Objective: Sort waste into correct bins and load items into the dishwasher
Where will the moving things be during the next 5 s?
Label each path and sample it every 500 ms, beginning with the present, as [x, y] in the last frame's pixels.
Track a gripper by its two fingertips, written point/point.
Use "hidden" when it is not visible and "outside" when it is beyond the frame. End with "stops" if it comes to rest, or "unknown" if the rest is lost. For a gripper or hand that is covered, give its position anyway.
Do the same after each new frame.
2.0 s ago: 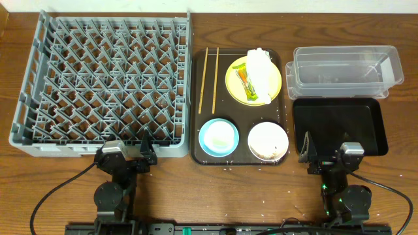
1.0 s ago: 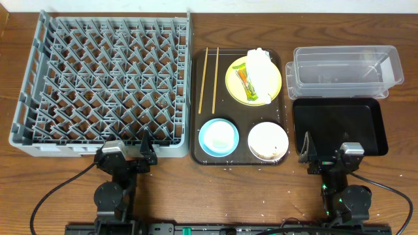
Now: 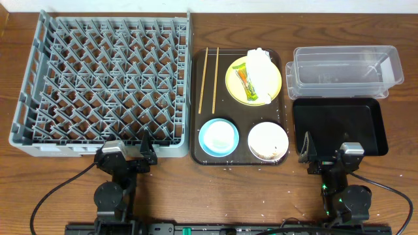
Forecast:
green and orange snack wrapper: [245, 82] [245, 82] [245, 82] [245, 82] [245, 82] [245, 82] [245, 82] [245, 82] [245, 82] [245, 82] [248, 71]
robot's left gripper: [115, 135]/[146, 132] [115, 135]/[146, 132] [115, 135]/[146, 132] [115, 135]/[146, 132] [115, 135]/[146, 132] [114, 135]/[146, 132] [116, 134]/[148, 132] [117, 119]/[152, 125] [133, 101]/[165, 105] [160, 103]/[185, 110] [149, 110]/[178, 125]
robot's right gripper: [308, 133]/[342, 134] [308, 133]/[342, 134] [308, 133]/[342, 134] [308, 133]/[342, 134] [308, 133]/[342, 134] [308, 132]/[343, 134] [297, 136]/[329, 133] [300, 128]/[335, 120] [285, 88]/[317, 85] [254, 85]/[272, 82] [244, 88]/[252, 86]

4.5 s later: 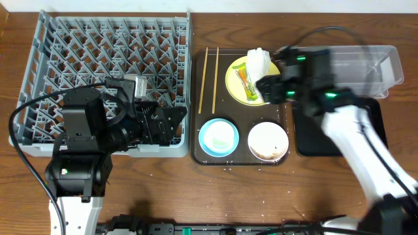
green and orange snack wrapper: [245, 82] [248, 71] [252, 60] [254, 54] hidden [326, 78] [326, 78] [326, 78] [326, 78] [326, 78] hidden
white paper napkin: [259, 74] [259, 74] [259, 74] [259, 74] [259, 74] [259, 74] [259, 74] [264, 65] [297, 62] [332, 75] [329, 74]
robot's left gripper: [160, 103]/[185, 110] [149, 110]/[178, 125] [149, 119]/[178, 130] stops
robot's right gripper: [254, 85]/[272, 82] [244, 88]/[252, 86] [247, 86]/[247, 86] [293, 65]/[293, 65] [326, 58]/[336, 68] [273, 47]/[292, 52] [249, 78]/[266, 77] [258, 83]/[258, 83] [308, 58]/[308, 58] [329, 61]/[340, 79] [289, 67]/[310, 78]

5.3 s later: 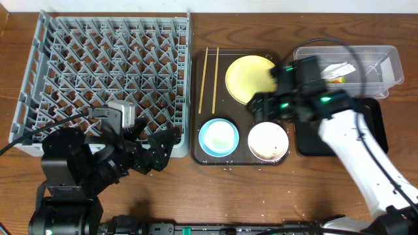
white cup: [219, 136] [219, 136] [224, 121] [227, 100] [208, 117] [207, 114] [205, 110] [202, 104] hidden [125, 130] [126, 131]
robot's left gripper: [148, 119]/[177, 129] [126, 131]/[157, 125] [137, 119]/[166, 116] [182, 106]/[196, 106] [196, 111]/[198, 115] [196, 112]/[197, 116] [196, 111]/[197, 114] [190, 107]/[197, 109] [131, 132]/[150, 122] [109, 133]/[128, 119] [114, 133]/[137, 116]
robot's right gripper: [244, 109]/[264, 108] [228, 130]/[235, 127] [236, 115]/[236, 115] [238, 90]/[238, 90] [218, 105]/[218, 105] [212, 97]/[212, 97] [208, 99]/[209, 99] [231, 86]/[239, 74] [244, 100]/[259, 99] stops

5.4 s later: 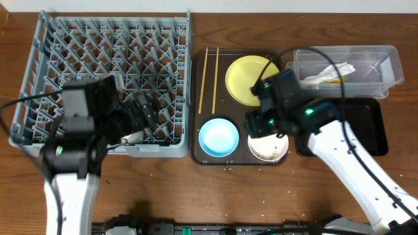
white bowl: [268, 141] [276, 133] [284, 126] [293, 119] [311, 114] [325, 110] [325, 110] [323, 110] [320, 110] [318, 106] [315, 103]
rice and food scraps: [268, 142] [276, 135] [284, 127] [294, 123] [314, 130] [329, 135] [329, 136] [328, 136] stops
robot's left gripper: [133, 112]/[159, 103] [137, 115]/[164, 114] [137, 116]/[166, 115] stops
robot's right gripper: [245, 125]/[260, 122] [246, 142]/[253, 141] [251, 144]/[251, 144] [285, 108]/[285, 108] [313, 102]/[313, 102] [324, 105]/[324, 105] [325, 103]/[325, 103] [326, 100]/[326, 100] [321, 105]/[321, 105] [321, 104]/[321, 104] [316, 101]/[316, 101]

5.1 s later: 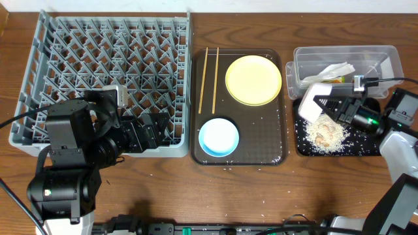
white bowl: [315, 102] [283, 112] [266, 119] [264, 121] [260, 122] [260, 123] [260, 123] [260, 128] [260, 133] stops
robot's left gripper: [136, 116]/[167, 116] [136, 117]/[167, 116] [137, 123]/[168, 122] [138, 118]/[168, 116] [190, 121]/[212, 122] [210, 98]/[228, 100] [205, 74]/[219, 76] [202, 69]/[226, 75] [215, 70]/[224, 73] [210, 75]/[224, 79] [212, 78]/[220, 80]
robot's right gripper: [315, 98]/[315, 98] [305, 96]/[305, 96] [249, 123]/[249, 123] [243, 125]/[259, 120] [265, 100]/[276, 100] [267, 108]/[273, 108] [252, 132]/[252, 132] [260, 146]/[260, 146] [276, 126]/[280, 127] stops

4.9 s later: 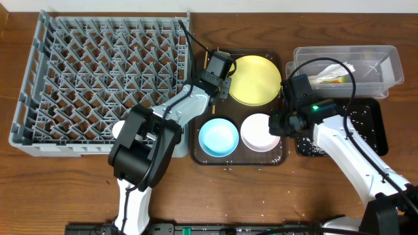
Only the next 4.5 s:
wooden chopstick: [216, 80] [214, 73] [212, 67] [197, 72] [178, 84] [179, 89] [179, 89] [179, 89] hidden hidden
wooden chopstick: [203, 80] [203, 80] [203, 80] [203, 80] [203, 80] [203, 80] [203, 80] [204, 77] [205, 67] [206, 59]
robot's left gripper: [212, 77]/[221, 79] [212, 81]/[219, 83] [217, 77]/[218, 78] [181, 71]/[183, 71] [174, 81]/[177, 81] [182, 59]/[191, 59] [211, 68]/[219, 70] [200, 75]/[209, 78] [207, 80]/[208, 81] [194, 62]/[196, 62]
robot's right gripper: [275, 126]/[278, 127] [273, 127]/[275, 127] [273, 126]/[274, 127] [273, 127]/[274, 127] [272, 126]/[273, 126] [272, 126]/[273, 127] [271, 126]/[273, 127] [270, 127]/[275, 127] [270, 126]/[275, 127] [291, 119]/[302, 122]

